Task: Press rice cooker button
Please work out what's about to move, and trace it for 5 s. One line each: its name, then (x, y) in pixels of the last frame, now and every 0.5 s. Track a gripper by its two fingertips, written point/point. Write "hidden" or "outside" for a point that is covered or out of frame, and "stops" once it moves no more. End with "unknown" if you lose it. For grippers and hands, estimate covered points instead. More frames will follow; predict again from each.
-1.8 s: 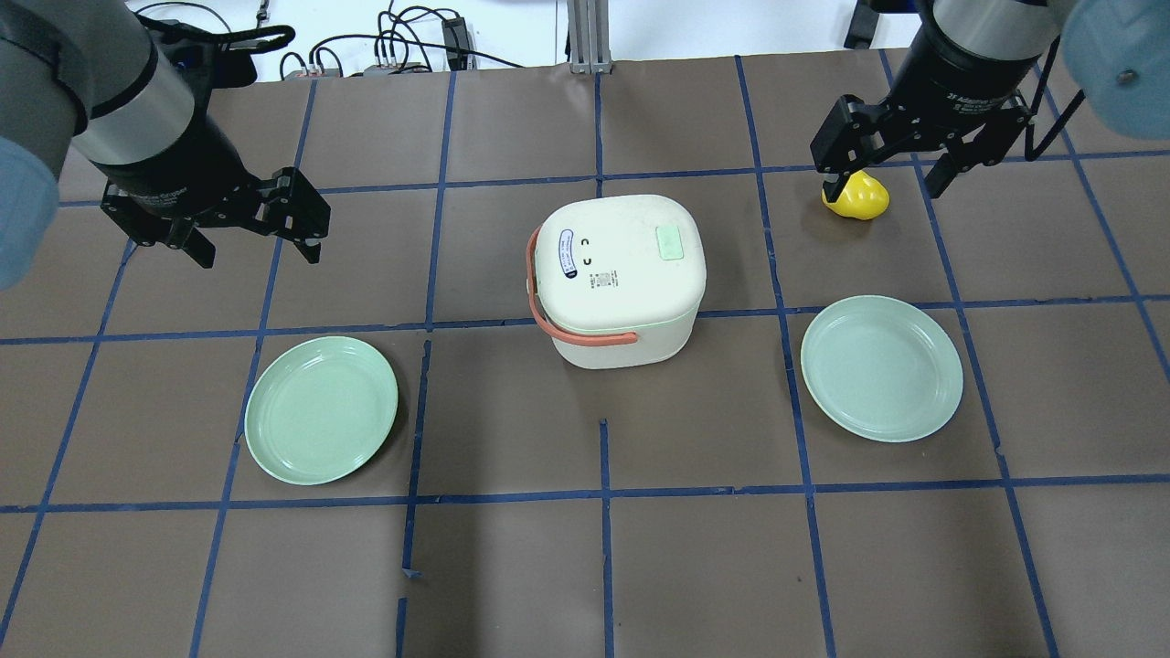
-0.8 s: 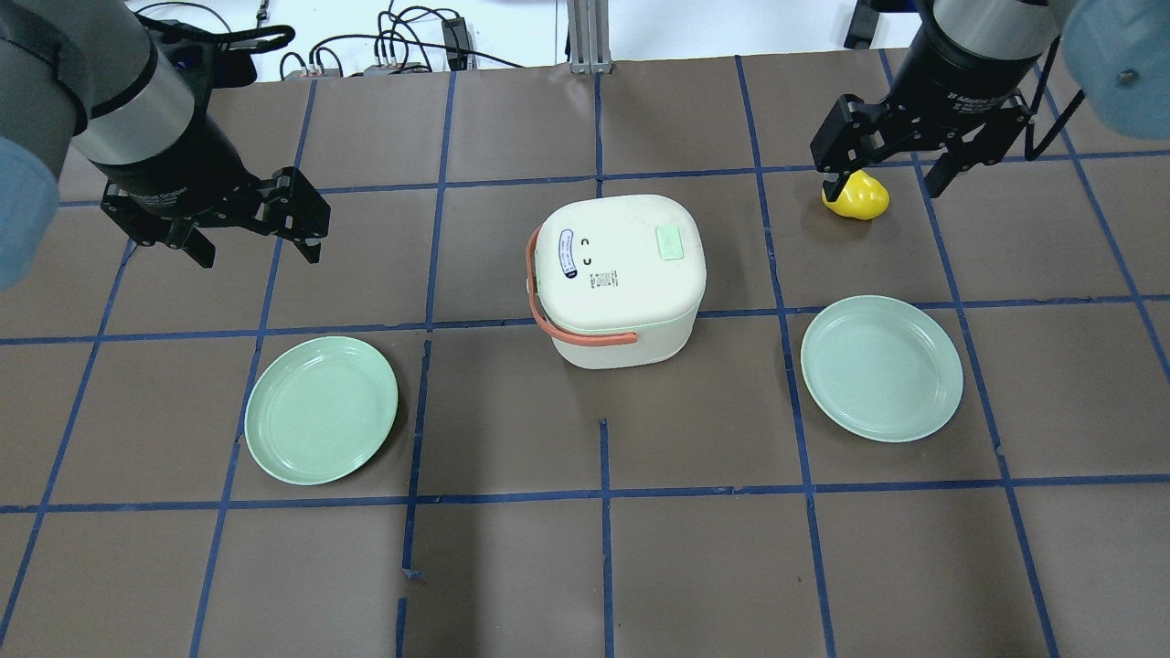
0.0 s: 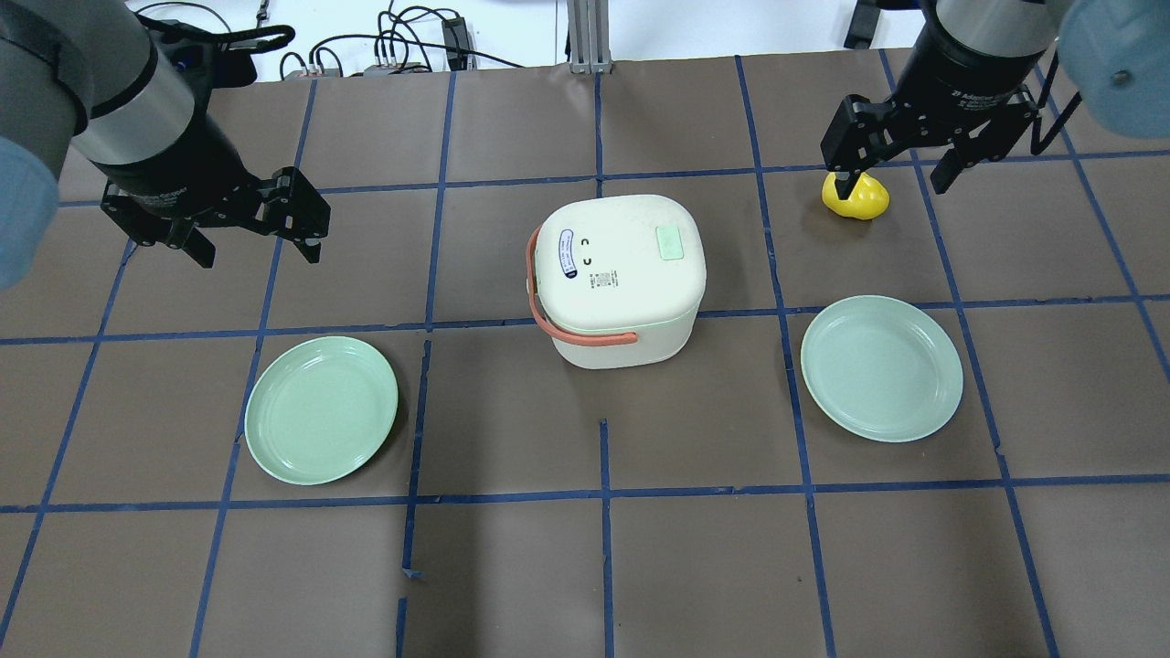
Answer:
robot's right gripper: (843, 190)/(935, 185) (861, 189)/(907, 186) (888, 183)/(889, 183) (845, 188)/(845, 188) (792, 191)/(792, 191) (736, 193)/(736, 193) (695, 198)/(696, 198) (684, 208)/(684, 208) (671, 220)/(671, 220) (669, 233)/(670, 233) (677, 235)/(678, 235)

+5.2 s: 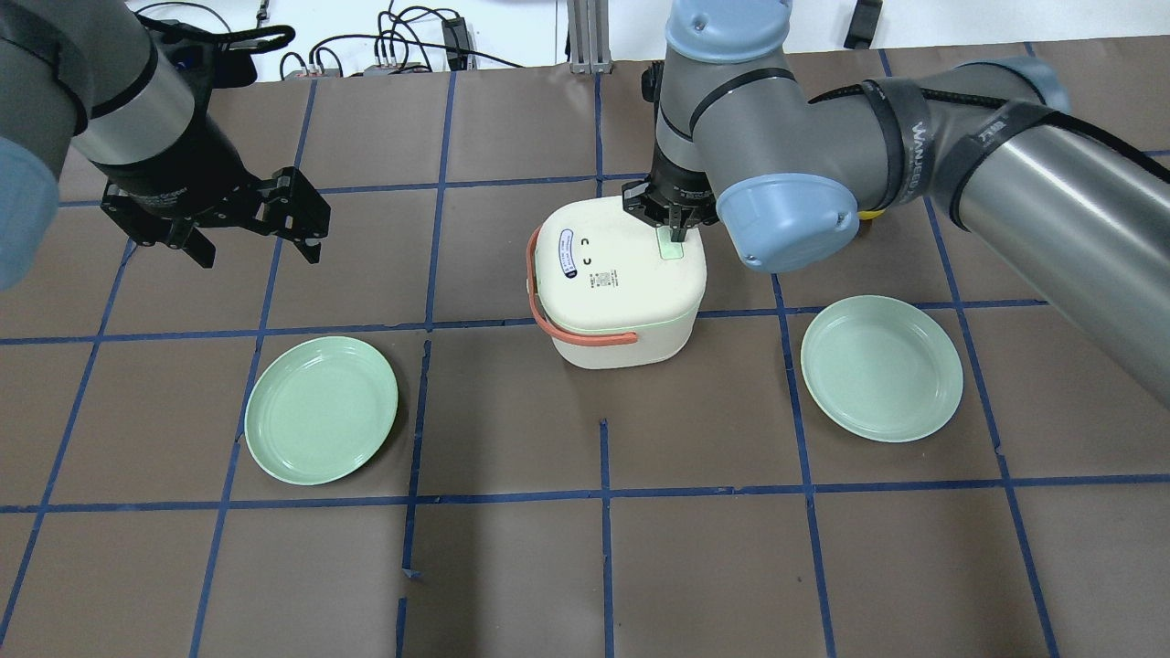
robot's right gripper: (679, 232)/(679, 232) (681, 233)/(682, 233) (684, 233)/(684, 233) (679, 229)/(706, 228) (660, 218)/(744, 215) (685, 190)/(774, 189) (736, 153)/(831, 147) (793, 140)/(891, 135) (819, 151)/(917, 146) (835, 163)/(932, 158) (832, 179)/(928, 175)

